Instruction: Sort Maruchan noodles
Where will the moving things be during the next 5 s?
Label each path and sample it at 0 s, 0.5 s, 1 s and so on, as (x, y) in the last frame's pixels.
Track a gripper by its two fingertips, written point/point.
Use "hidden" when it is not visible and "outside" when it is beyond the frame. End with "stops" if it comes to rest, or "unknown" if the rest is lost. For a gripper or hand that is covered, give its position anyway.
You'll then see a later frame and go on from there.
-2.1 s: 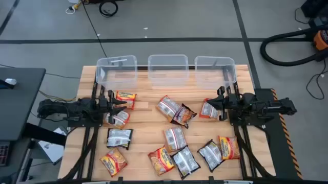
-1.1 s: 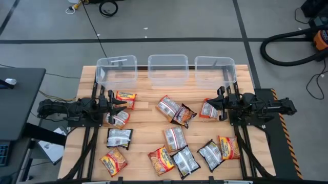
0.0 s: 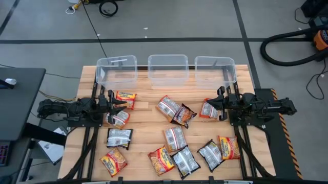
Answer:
black and orange noodle packet: (183, 116) (183, 116) (183, 116) (183, 116) (183, 116) hidden hidden (183, 116) (183, 117) (191, 128) (191, 128)
robot's left gripper: (127, 103)/(127, 107) (127, 102)/(127, 106) (127, 100)/(127, 103) (127, 99)/(127, 103) (127, 99)/(127, 103) (124, 96)/(124, 99) stops
robot's right gripper: (206, 101)/(206, 101) (206, 101)/(206, 101) (219, 93)/(219, 92) (224, 86)/(224, 86) (206, 89)/(206, 88) (180, 102)/(181, 102) (180, 117)/(181, 113) (182, 125)/(183, 118) (188, 124)/(191, 118) (186, 125)/(189, 119) (198, 125)/(203, 121)

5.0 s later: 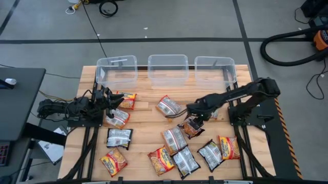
black and orange noodle packet: (191, 128) (187, 130) (187, 130) (187, 129) (187, 122) (197, 101) (216, 74) (220, 73) stops
robot's right gripper: (198, 125)/(203, 121) (195, 132)/(199, 129) (192, 133)/(197, 130) (188, 131)/(192, 129) (186, 128)/(187, 127) (196, 94)/(197, 93) (220, 68)/(220, 68) (222, 73)/(223, 73) (223, 73)/(223, 72) (222, 71)/(223, 71) (221, 74)/(225, 72)

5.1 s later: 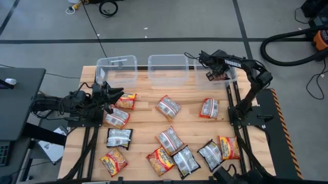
black and white noodle packet: (211, 155) (211, 155) (211, 155) (211, 155) (211, 155) (211, 153) hidden (209, 150) (211, 150) (207, 143) (196, 127)
robot's right gripper: (222, 74)/(226, 71) (209, 74)/(213, 71) (193, 119)/(195, 115) (195, 160)/(197, 154) (206, 174)/(210, 164) (209, 163)/(211, 155) (207, 151)/(207, 151) (206, 157)/(206, 154) (205, 159)/(203, 150) (201, 149)/(201, 148) (195, 125)/(195, 125)

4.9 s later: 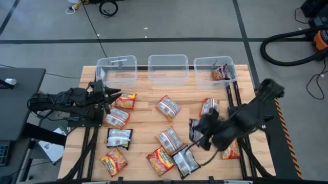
black and white noodle packet: (197, 131) (195, 111) (209, 70) (206, 71) (203, 72) (201, 74) stops
robot's left gripper: (121, 90)/(123, 94) (121, 90)/(123, 94) (122, 89)/(122, 92) (128, 88)/(129, 91) (130, 85)/(131, 88) (129, 84)/(131, 87) (128, 83)/(130, 85) (130, 86)/(131, 89) (129, 114)/(129, 117) (118, 144)/(117, 149) (116, 141)/(117, 146)
robot's right gripper: (194, 129)/(195, 128) (195, 106)/(195, 106) (207, 68)/(207, 68) (204, 64)/(204, 64) (199, 71)/(200, 71) (199, 71)/(199, 70) (199, 69)/(200, 67) (198, 72)/(200, 69) (183, 89)/(185, 85) (164, 108)/(166, 104) (165, 107)/(166, 103)

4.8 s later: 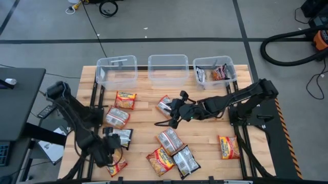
black and white noodle packet: (119, 139) (119, 139) (123, 136) (139, 127) (167, 117) (175, 118) (176, 112) (191, 95) (206, 79) (212, 71) (206, 74)
robot's left gripper: (116, 144)/(116, 148) (118, 140)/(118, 148) (120, 139)/(121, 142) (142, 131)/(142, 133) (164, 119)/(164, 121) (172, 118)/(172, 120) (174, 111)/(174, 113) (157, 97)/(157, 104) (139, 88)/(141, 95) (133, 94)/(135, 99) (130, 91)/(131, 97)
robot's right gripper: (164, 109)/(166, 105) (167, 108)/(169, 104) (183, 100)/(185, 95) (193, 110)/(193, 105) (180, 119)/(178, 110) (182, 126)/(176, 114) (178, 116)/(176, 110) (178, 96)/(179, 93) (210, 64)/(213, 63) (210, 68)/(212, 67) (208, 73)/(211, 72)

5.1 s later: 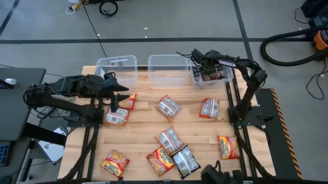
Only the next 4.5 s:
black and white noodle packet: (186, 162) (186, 162) (186, 162) (186, 162) (186, 162) (185, 159) (187, 156) (191, 152) (196, 148) (204, 146)
robot's left gripper: (129, 89)/(130, 95) (128, 88)/(129, 95) (130, 87)/(132, 93) (149, 91)/(150, 98) (140, 98)/(141, 105) (129, 113)/(127, 121) (125, 119)/(123, 126) (123, 121)/(121, 129) stops
robot's right gripper: (205, 74)/(208, 73) (196, 73)/(201, 73) (196, 71)/(200, 70) (186, 105)/(187, 99) (188, 153)/(185, 147) outside/(191, 182) (200, 135)/(201, 130) (188, 142)/(192, 138) (184, 144)/(193, 141) (196, 143)/(201, 135)

